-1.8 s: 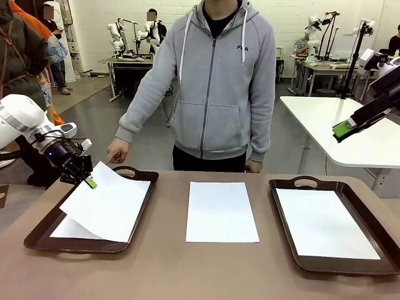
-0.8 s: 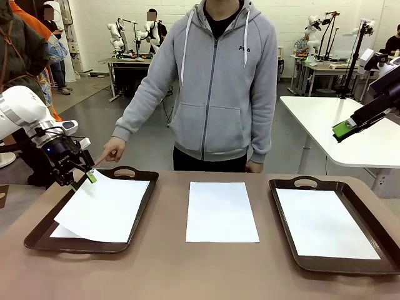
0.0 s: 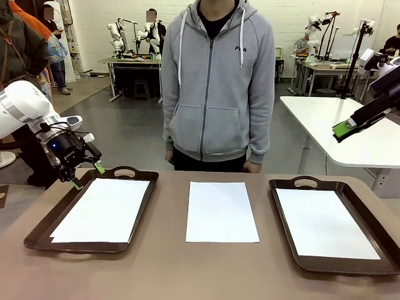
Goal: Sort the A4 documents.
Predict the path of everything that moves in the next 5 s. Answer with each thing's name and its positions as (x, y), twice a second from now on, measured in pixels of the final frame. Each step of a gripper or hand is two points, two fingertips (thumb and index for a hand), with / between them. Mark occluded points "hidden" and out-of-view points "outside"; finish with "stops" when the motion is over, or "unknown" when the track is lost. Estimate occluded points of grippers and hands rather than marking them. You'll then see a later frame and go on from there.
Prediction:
hand on the left: (172, 163)/(170, 164) (174, 167)/(170, 168) (168, 169)/(161, 170) (171, 169)/(164, 170) (171, 169)/(164, 170) (171, 169)/(164, 170) (171, 169)/(164, 170) (171, 168)/(165, 170) (171, 168)/(165, 170) (172, 166)/(166, 168) (181, 162)/(177, 167)
hand on the right: (245, 168)/(249, 172) (244, 168)/(248, 172) (243, 168)/(248, 172) (243, 168)/(248, 172) (243, 168)/(248, 172) (243, 168)/(248, 172) (243, 168)/(248, 172) (243, 168)/(248, 172) (243, 168)/(248, 172) (243, 165)/(248, 170) (242, 157)/(247, 164)
robot's left gripper: (101, 174)/(81, 188) (97, 175)/(76, 188) (97, 175)/(77, 188) (97, 175)/(77, 188) (97, 175)/(77, 188) (96, 160)/(73, 168) (86, 132)/(65, 130) (75, 127)/(65, 124) stops

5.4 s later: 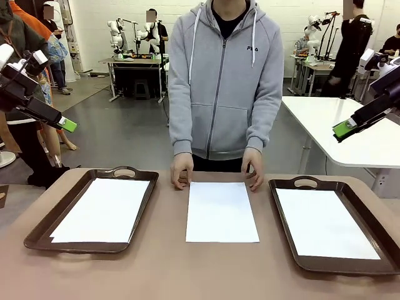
white A4 sheet: (220, 212) (220, 211) (228, 176) (217, 137) (225, 152) (216, 145) (209, 138) (214, 135) (215, 136) (215, 135) (211, 135)
hand on the left: (189, 181)/(184, 188) (197, 179)/(188, 184) (196, 153)/(196, 159) (193, 135)/(196, 144) (193, 139)/(196, 146) (191, 136)/(187, 141) (176, 134)/(170, 140) (126, 147)/(111, 151) (129, 155)/(109, 162) (129, 155)/(108, 162) (123, 156)/(103, 164)
hand on the right: (244, 174)/(251, 187) (239, 169)/(240, 179) (234, 152)/(233, 165) (236, 137)/(234, 144) (235, 144)/(241, 149) (231, 139)/(239, 143) (233, 134)/(238, 139) (239, 133)/(244, 138) (240, 133)/(246, 139) (238, 132)/(245, 138) (234, 130)/(241, 135)

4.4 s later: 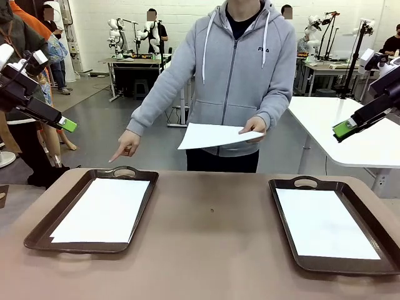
white A4 sheet: (216, 136) (212, 135) (210, 135) (210, 135) (208, 135) (207, 136) (207, 136) (208, 137) (208, 138) stops
hand on the left: (130, 155)/(109, 162) (125, 156)/(104, 164) (121, 157)/(101, 166) (121, 158)/(101, 166) (120, 159)/(99, 167) (121, 160)/(100, 168) stops
hand on the right: (239, 133)/(246, 139) (235, 131)/(242, 136) (232, 130)/(240, 134) stops
robot's left gripper: (74, 129)/(64, 127) (74, 129)/(64, 127) (76, 128)/(66, 127) (112, 122)/(103, 131) (146, 119)/(141, 136) (171, 119)/(167, 139) (181, 121)/(179, 143) (188, 120)/(187, 144) (194, 126)/(194, 150) (193, 130)/(193, 142) (193, 134)/(193, 137)

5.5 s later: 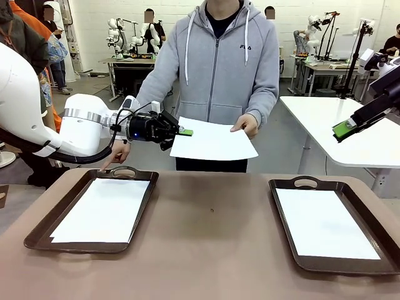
white A4 sheet: (211, 141) (211, 146) (208, 151) (202, 152) (198, 152) (187, 158) (156, 172) (123, 186) (114, 199) (102, 205) (107, 208)
hand on the left: (121, 161)/(100, 171) (122, 162)/(101, 171) (122, 162)/(101, 171) (122, 162)/(101, 171) (121, 163)/(101, 172) (121, 163)/(101, 173) (121, 161)/(102, 171) (123, 158)/(104, 168) stops
hand on the right: (231, 131)/(241, 134) (238, 125)/(243, 132) (240, 128)/(241, 133) (238, 136)/(241, 140) (240, 154)/(244, 158) (247, 164)/(249, 168) stops
robot's left gripper: (193, 135)/(193, 135) (193, 135)/(193, 136) (193, 135)/(193, 136) (193, 135)/(193, 136) (193, 135)/(193, 136) (187, 140)/(187, 140) (150, 149)/(149, 150) (117, 164)/(117, 164) (109, 178)/(109, 179) (95, 184)/(95, 184) (101, 187)/(101, 188)

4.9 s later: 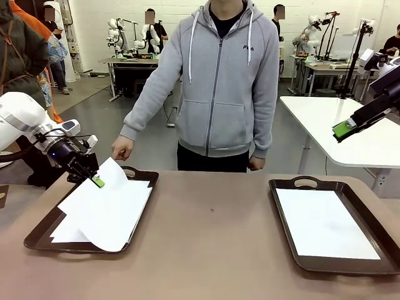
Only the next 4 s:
hand on the left: (124, 159)/(107, 166) (125, 158)/(106, 166) (125, 158)/(106, 167) (124, 159)/(105, 167) (124, 159)/(104, 168) (138, 158)/(123, 165) (156, 156)/(145, 161) (173, 154)/(168, 157) (181, 160)/(177, 162)
hand on the right: (249, 165)/(251, 169) (249, 165)/(251, 169) (249, 165)/(252, 170) (250, 166)/(252, 170) (251, 166)/(253, 171) (252, 167)/(255, 171) (254, 168)/(257, 172) (255, 169)/(260, 173) (256, 170)/(261, 174)
robot's left gripper: (102, 187)/(102, 187) (93, 189)/(93, 189) (95, 194)/(95, 194) (92, 195)/(91, 195) (96, 192)/(85, 197) (98, 186)/(76, 196) stops

